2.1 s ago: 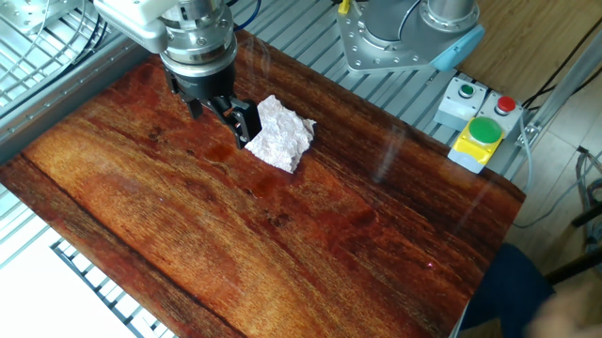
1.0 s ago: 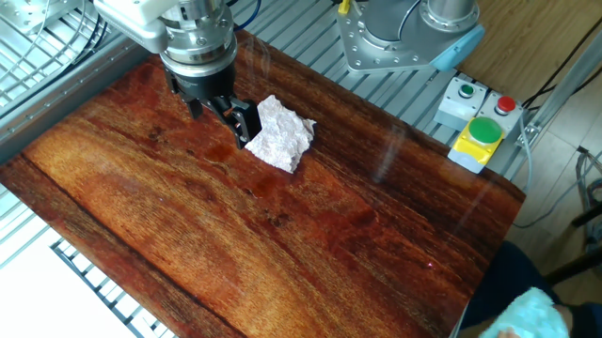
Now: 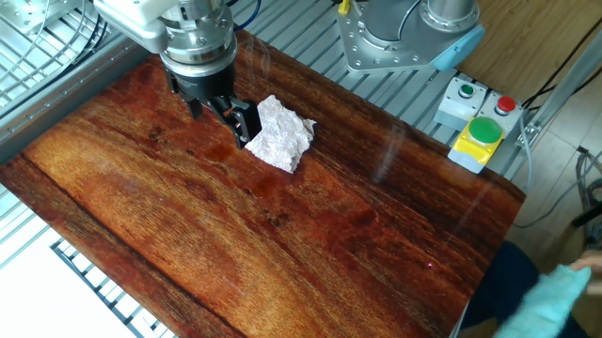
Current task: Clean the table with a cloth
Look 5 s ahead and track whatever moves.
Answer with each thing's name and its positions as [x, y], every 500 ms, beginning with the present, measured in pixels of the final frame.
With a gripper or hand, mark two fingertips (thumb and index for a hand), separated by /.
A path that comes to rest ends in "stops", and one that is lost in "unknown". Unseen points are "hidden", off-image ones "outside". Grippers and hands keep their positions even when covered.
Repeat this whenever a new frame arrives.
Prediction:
turquoise cloth: [544, 308] [538, 304] [533, 310] [530, 317] [542, 320] [549, 321] [521, 304] [479, 237] [458, 209] [451, 211] [451, 211]
hand on the left: outside [536, 331]/[502, 330] [522, 333]/[500, 327] [508, 334]/[499, 324] outside [525, 333]/[505, 319] [507, 318]/[486, 307] [480, 298]/[455, 285] [477, 265]/[450, 239] [511, 247]/[486, 213] [561, 274]/[547, 252]
hand on the right: [587, 289]/[571, 267] [582, 297]/[564, 271] [569, 299]/[538, 274] [556, 306]/[534, 284] [559, 319]/[549, 302] [562, 317]/[530, 301] [541, 302]/[525, 276] [499, 234]/[509, 216] [501, 206]/[506, 184] [519, 210]/[517, 178] outside
gripper: [240, 140]/[199, 113] [230, 127]/[230, 126] [250, 115]/[249, 115] [246, 112]/[245, 112] [241, 109]/[240, 109] [242, 93]/[241, 93] [241, 87]/[240, 87] [240, 86]/[240, 86] [242, 93]/[241, 93] [241, 117]/[240, 117] [241, 109]/[240, 108]

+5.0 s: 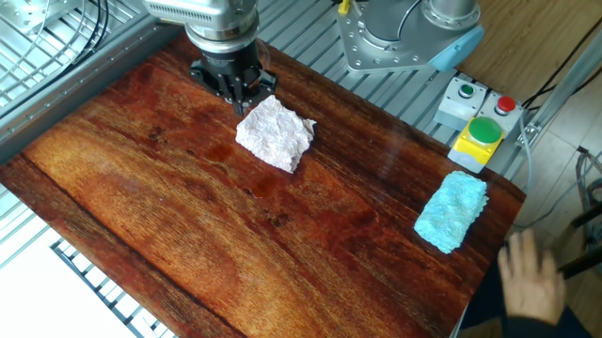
pale pink cloth: [277, 134] [277, 134] [277, 134] [277, 134] [276, 135] [276, 136] [274, 136] [271, 137] [267, 137] [249, 142] [238, 148]
grey cloth: hidden hidden hidden [571, 288] [559, 298] [547, 309] [536, 315] [489, 307] [442, 300] [396, 294] [396, 294]
hand on the left: [561, 274]/[547, 252] [573, 284]/[554, 257] [588, 297]/[562, 265] [554, 300]/[525, 281] outside outside outside outside [414, 331]/[365, 330] [437, 305]/[395, 287] [457, 305]/[419, 288]
hand on the right: outside outside outside outside outside [583, 319]/[578, 293] [568, 311]/[558, 281] [515, 295]/[503, 260] [463, 280]/[448, 239] [488, 292]/[472, 255] outside
gripper: [241, 109]/[241, 109] [251, 109]/[246, 108] [267, 117]/[233, 113] [277, 123]/[246, 120] [283, 134]/[253, 130] [283, 142]/[256, 138] [268, 146]/[259, 145] [255, 145]/[255, 144] [242, 146]/[241, 146] [221, 149]/[220, 149] [204, 154]/[197, 155]

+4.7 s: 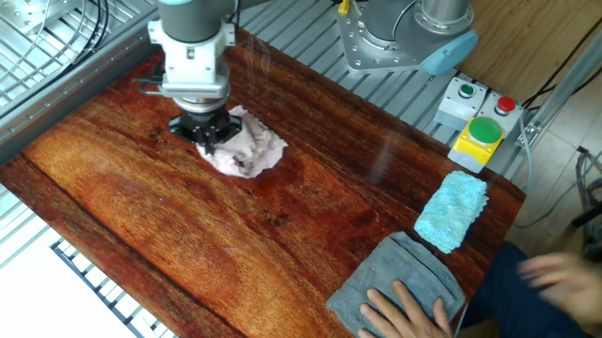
pale pink cloth: [242, 144] [235, 151] [232, 155] [232, 156] [232, 156] [232, 156] [232, 156] [234, 155] [237, 156] [245, 161] [255, 170]
pink striped towel: hidden hidden hidden [563, 293] [551, 299] [532, 310] [523, 315] [524, 314] [530, 325] [534, 314] [525, 299]
hand on the left: [439, 300]/[396, 282] [468, 308]/[434, 292] [504, 309]/[480, 295] [545, 316]/[510, 295] outside outside outside outside outside outside outside
hand on the right: [542, 294]/[519, 269] outside outside [574, 258]/[534, 240] [566, 269]/[534, 252] [553, 287]/[533, 271] [570, 301]/[553, 285] [583, 314]/[569, 300] [591, 309]/[574, 296] [586, 290]/[570, 271] [572, 261]/[556, 232]
gripper: [211, 151]/[211, 151] [224, 152]/[187, 155] [248, 143]/[203, 148] [254, 144]/[210, 149] [249, 153]/[208, 157] [241, 157]/[206, 161] [243, 148]/[209, 154] [236, 149]/[221, 151] [229, 149]/[229, 149] [243, 157]/[242, 157] [258, 168]/[257, 168]

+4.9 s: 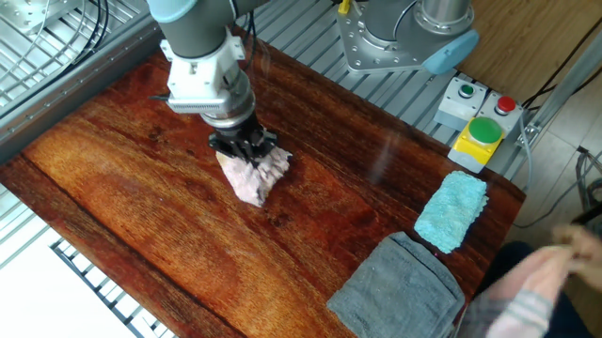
pale pink cloth: [253, 168] [264, 179] [278, 187] [274, 181] [269, 175] [247, 160] [239, 157] [243, 169] [247, 181] [246, 190] [243, 191]
pink striped towel: [525, 301] [527, 288] [546, 291] [543, 296] [541, 300] [540, 315] [552, 319] [538, 305] [538, 314] [533, 322] [558, 323]
hand on the right: [571, 265]/[555, 234] [574, 247]/[562, 223] [599, 246]/[593, 228] [592, 257]/[592, 233] [585, 268]/[591, 238] [565, 289]/[538, 261] [565, 297]/[530, 283] [579, 311]/[562, 294] outside [578, 315]/[555, 298] [586, 311]/[540, 311]
gripper: [255, 166]/[255, 166] [273, 181]/[272, 181] [288, 185]/[288, 185] [293, 174]/[292, 174] [278, 159]/[278, 159] [247, 141]/[247, 141] [225, 139]/[224, 139] [236, 156]/[231, 157] [274, 165]/[229, 169] [285, 180]/[242, 183] [273, 189]/[238, 192]

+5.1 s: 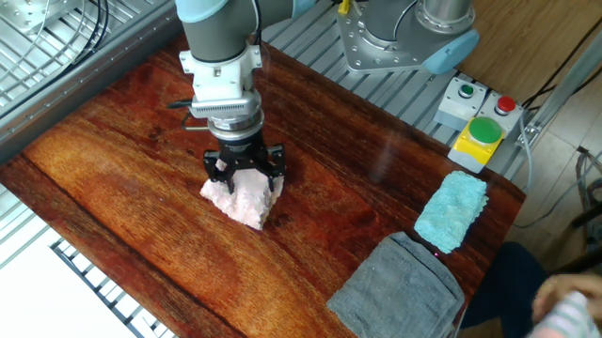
pale pink cloth: [243, 192] [243, 192] [227, 178] [214, 161] [229, 152] [242, 159] [255, 166] [273, 169] [288, 172] [290, 172] [291, 167]
pink striped towel: [563, 323] [523, 317] [522, 321] [525, 326] [542, 319] [493, 228] [445, 136] [404, 156] [395, 160] [456, 160] [399, 299]
hand on the left: outside outside outside outside outside outside [455, 310]/[430, 299] [450, 308]/[418, 293] [451, 327]/[420, 289] [446, 331]/[424, 302] outside
hand on the right: [587, 310]/[537, 314] [547, 326]/[528, 284] [572, 335]/[529, 322] [560, 336]/[524, 328] [548, 313]/[514, 297] [507, 224]/[487, 201] [466, 136]/[461, 105] [411, 152]/[414, 131] [407, 180]/[392, 146] [496, 174]/[473, 129] [420, 288]/[399, 262]
gripper: [272, 189]/[238, 192] [242, 190]/[242, 190] [228, 181]/[227, 181] [215, 159]/[214, 159] [225, 151]/[225, 151] [242, 153]/[241, 153] [264, 162]/[263, 162] [282, 165]/[281, 165] [315, 170]/[285, 162] [314, 158]/[295, 154] [264, 137]/[263, 137]

